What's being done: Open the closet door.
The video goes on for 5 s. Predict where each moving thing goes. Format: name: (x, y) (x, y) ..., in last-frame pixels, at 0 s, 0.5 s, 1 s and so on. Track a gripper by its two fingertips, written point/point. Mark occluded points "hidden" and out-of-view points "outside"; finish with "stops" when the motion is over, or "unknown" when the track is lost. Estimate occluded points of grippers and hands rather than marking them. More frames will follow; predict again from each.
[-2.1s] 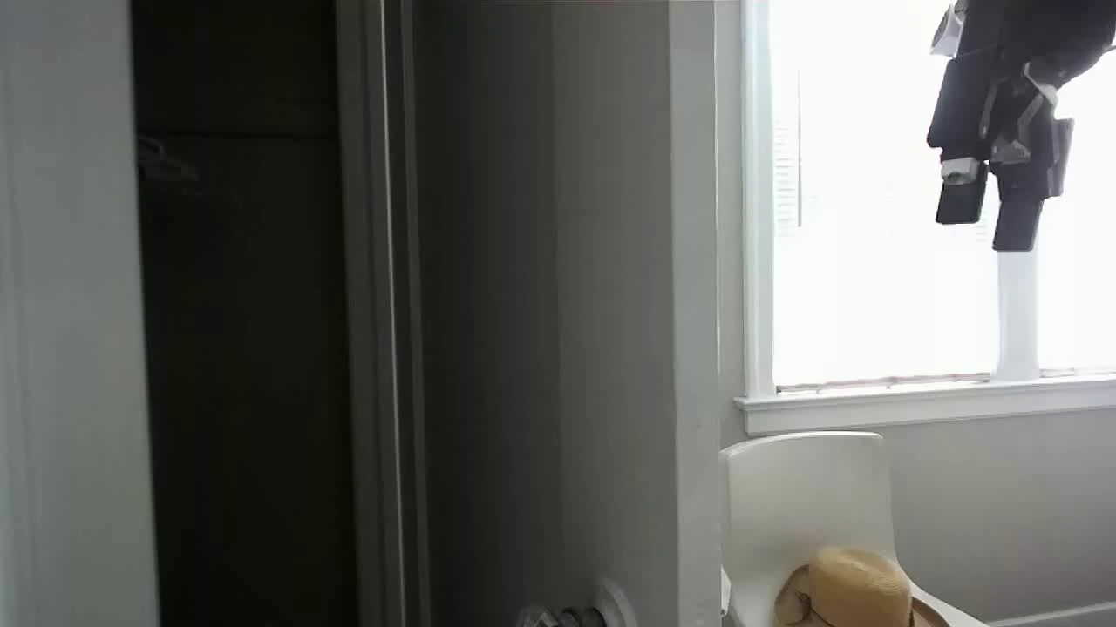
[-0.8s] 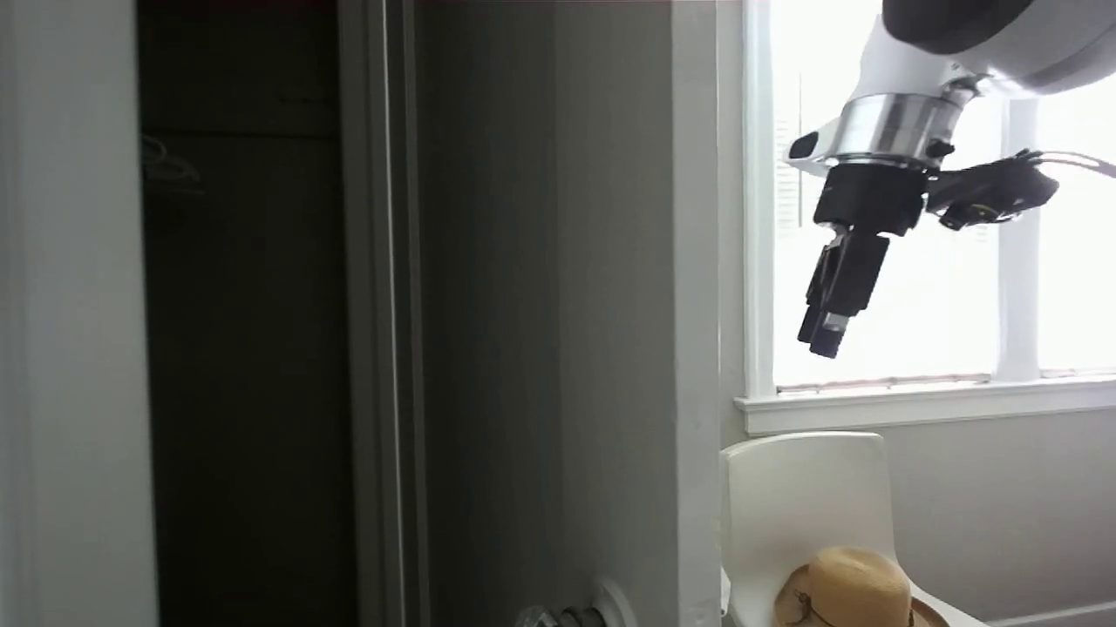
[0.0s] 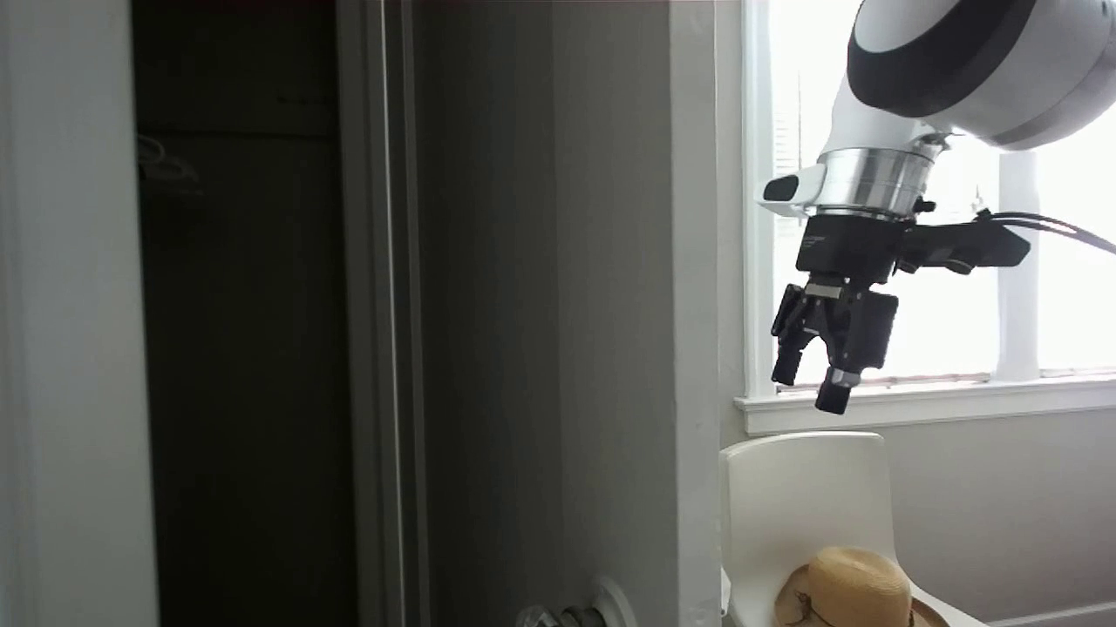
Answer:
white closet door with glass knob: (558, 313) (558, 313) (558, 313) (558, 313) (558, 313) (558, 313) (558, 313) (561, 313) (584, 313) (605, 313) (611, 313)
gripper: (785, 385)/(826, 411) (762, 445)/(829, 486) (691, 474)/(751, 530) (675, 505)/(743, 568) (673, 532)/(748, 595) (668, 540)/(744, 603) (664, 555)/(727, 606) (672, 568)/(724, 608) (704, 547)/(759, 584) (740, 522)/(796, 553) (746, 517)/(801, 548)

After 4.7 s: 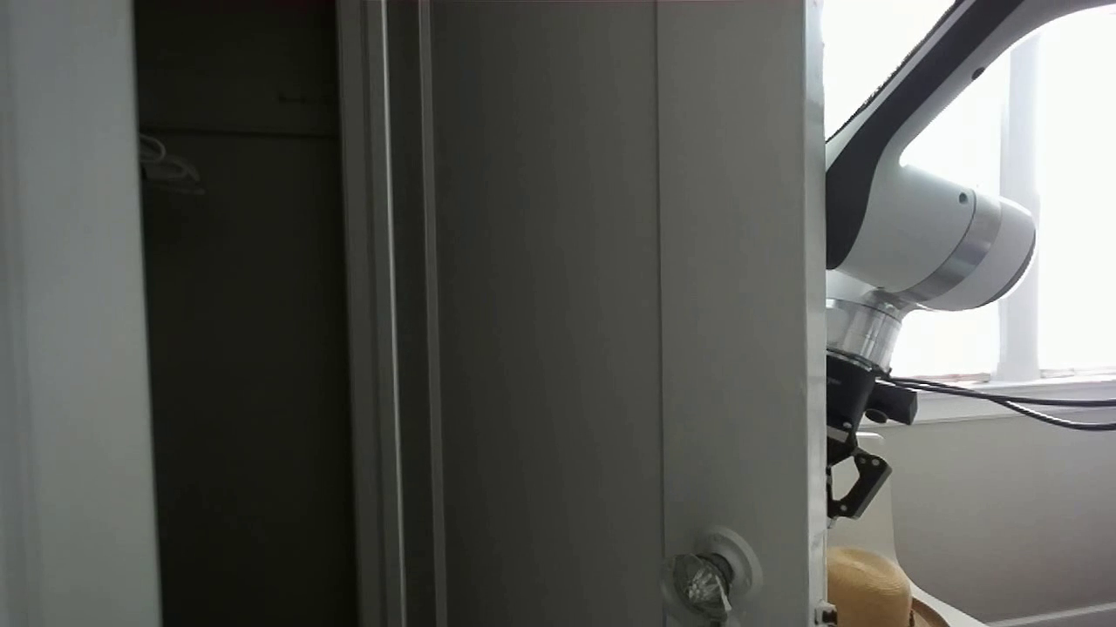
gripper: (744, 519)/(799, 549) (744, 504)/(807, 538) (781, 413)/(866, 447) (865, 356)/(964, 368) (974, 240)/(1099, 226) (1059, 78)/outside outside outside outside outside/(750, 45) (737, 37)/(751, 105)

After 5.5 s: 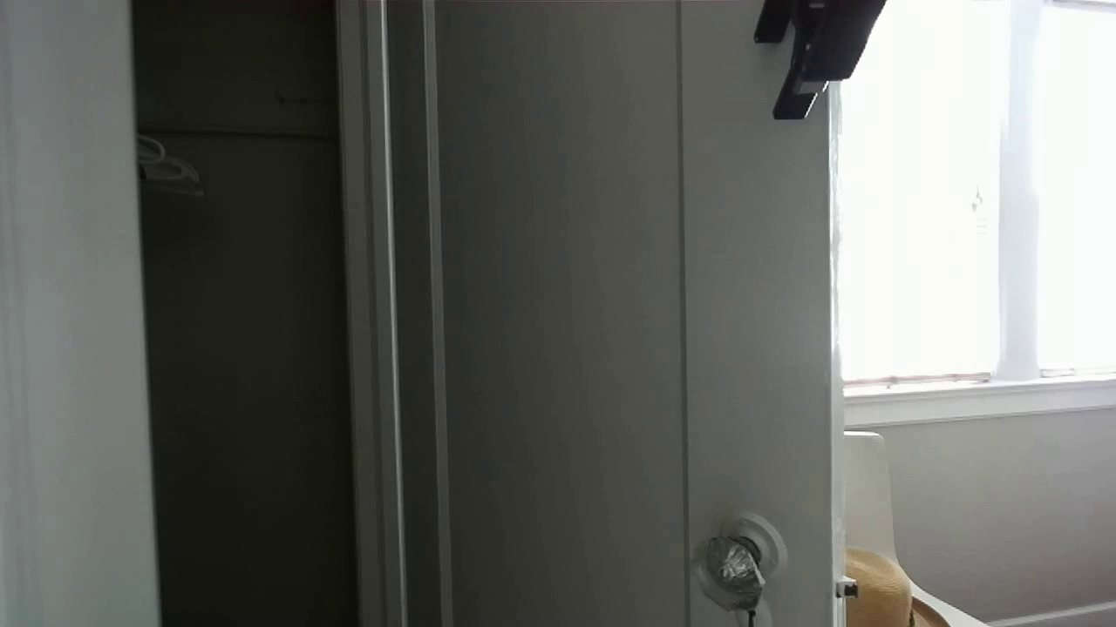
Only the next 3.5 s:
gripper: (766, 40)/(781, 111) (775, 69)/(787, 140) (794, 94)/(806, 162) (817, 109)/(829, 175) (833, 122)/(844, 187) (813, 138)/(831, 185) (902, 99)/(958, 92) (990, 92)/(1070, 45)

